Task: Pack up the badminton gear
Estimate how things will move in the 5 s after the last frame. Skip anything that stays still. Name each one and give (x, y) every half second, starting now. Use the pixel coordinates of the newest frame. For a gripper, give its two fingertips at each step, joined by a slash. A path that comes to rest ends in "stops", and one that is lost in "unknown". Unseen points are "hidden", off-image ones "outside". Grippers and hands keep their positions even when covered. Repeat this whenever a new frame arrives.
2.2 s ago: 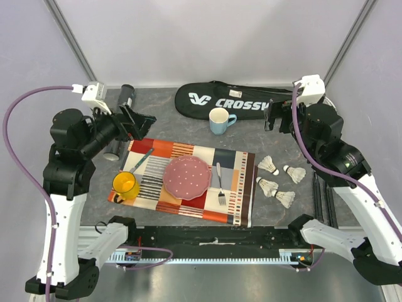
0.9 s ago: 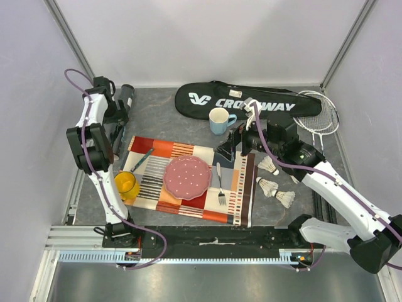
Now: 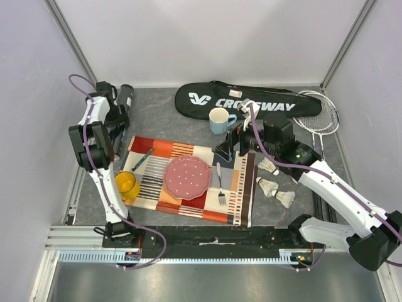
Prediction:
dark shuttlecock tube: (120, 122) (119, 119) (126, 125) (132, 133) (130, 131) (132, 135) (132, 137) (132, 137) (136, 138) (136, 139) (130, 138)
clear round tube lid: (112, 157) (117, 148) (133, 149) (151, 155) (154, 150) (155, 150) (155, 150) (155, 149) (160, 151) (161, 151) (157, 148)
robot's left gripper: (111, 135)/(126, 130) (116, 140)/(128, 136) (125, 125)/(130, 114) (140, 136)/(140, 124) (141, 140)/(139, 127) (144, 145)/(141, 132) (144, 145)/(141, 132) (143, 144)/(140, 131) (143, 146)/(139, 133) (147, 144)/(143, 132) (143, 143)/(138, 131)
robot's right gripper: (213, 149)/(227, 138) (213, 148)/(227, 137) (207, 145)/(221, 136) (184, 144)/(198, 137) (165, 146)/(172, 142) (164, 149)/(172, 144) (162, 149)/(170, 144) (159, 144)/(162, 142) (163, 144)/(163, 144) (175, 145)/(175, 145) (169, 145)/(173, 143)

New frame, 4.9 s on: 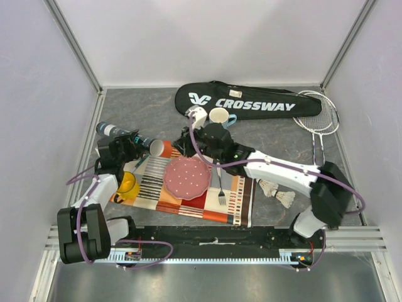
dark shuttlecock tube: (129, 138) (131, 139) (131, 139) (130, 138) (130, 138) (132, 137) (138, 137) (140, 137) (141, 137) stops
clear round tube lid: (157, 148) (158, 149) (157, 149) (161, 147) (170, 145) (220, 129) (266, 136) (264, 137) hidden hidden hidden
robot's left gripper: (142, 143)/(137, 131) (144, 144)/(139, 132) (144, 144)/(139, 132) (143, 144)/(138, 132) (144, 143)/(139, 131) (145, 142)/(140, 130) (151, 141)/(146, 129) (153, 141)/(148, 130) (155, 143)/(151, 131) stops
robot's right gripper: (172, 143)/(175, 141) (164, 154)/(170, 150) (163, 148)/(166, 147) (164, 147)/(164, 147) (178, 145)/(178, 145) (226, 125)/(226, 125) (273, 140)/(273, 140) (265, 138)/(284, 143) (263, 155)/(279, 157) (266, 162)/(275, 163) (273, 160)/(273, 160)

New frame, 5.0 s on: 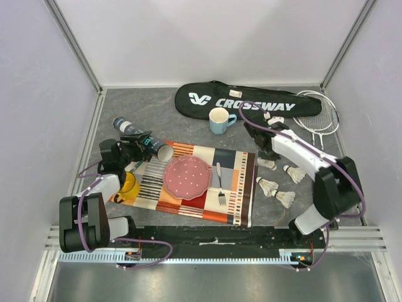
white shuttlecock: (266, 163) (211, 136) (175, 157) (167, 156) (164, 151) (165, 149) (166, 150) (164, 149) hidden (163, 149) (165, 149)
robot's right gripper: (273, 159)/(273, 159) (219, 132)/(219, 132) (179, 152)/(179, 152) (171, 151)/(171, 151) (165, 146)/(167, 145) (167, 150)/(176, 143) (172, 152)/(175, 150) (168, 153)/(168, 153) (157, 149)/(157, 148) (169, 148)/(176, 143) (242, 161)/(262, 161)

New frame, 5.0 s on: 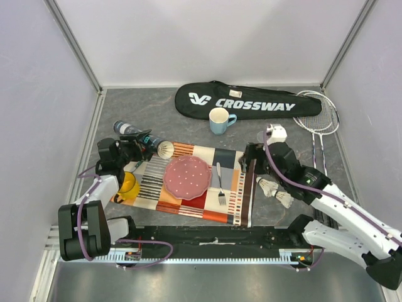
white shuttlecock: (267, 186) (267, 186) (267, 186) (265, 183) (240, 158) (194, 152) (173, 151) (161, 150) hidden (163, 151) (164, 152)
white shuttlecock: (284, 198) (284, 198) hidden hidden hidden hidden hidden hidden hidden (295, 189) (295, 189)
robot's right gripper: (239, 159)/(260, 158) (262, 188)/(279, 195) (258, 190)/(268, 194) (261, 184)/(264, 186) (241, 162)/(241, 162) (188, 158)/(188, 158) (172, 155)/(172, 155) (161, 152)/(161, 152) (156, 155)/(163, 150) (166, 152)/(175, 144) (205, 147)/(214, 143)

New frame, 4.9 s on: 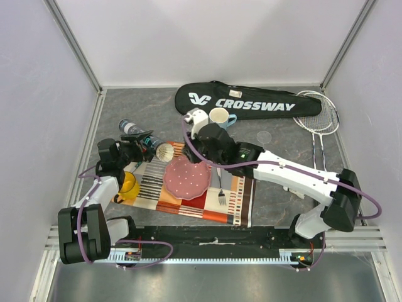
white shuttlecock: hidden (295, 173) (295, 173) (293, 172) (252, 147) (193, 156) (166, 156) (162, 154) stops
robot's right gripper: (184, 149)/(188, 147) (282, 154)/(301, 162) (292, 165)/(306, 179) (291, 167)/(295, 171) (266, 151)/(266, 151) (182, 162)/(182, 162) (168, 156)/(168, 156) (157, 156)/(162, 152) (156, 162)/(169, 150) (169, 158)/(169, 158) (159, 154)/(160, 153)

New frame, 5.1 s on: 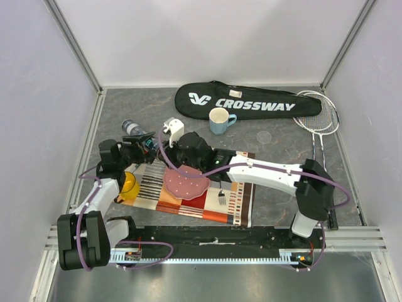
white shuttlecock: hidden (295, 189) (295, 189) (292, 189) (285, 184) (249, 173) (180, 158) (166, 153) stops
robot's right gripper: (160, 156)/(165, 152) (227, 150)/(248, 147) (303, 167)/(319, 184) (282, 179)/(293, 191) (281, 178)/(286, 183) (252, 160)/(252, 160) (177, 160)/(177, 160) (161, 156)/(165, 153) (159, 161)/(172, 150) (165, 159)/(166, 158) (157, 155)/(159, 154)

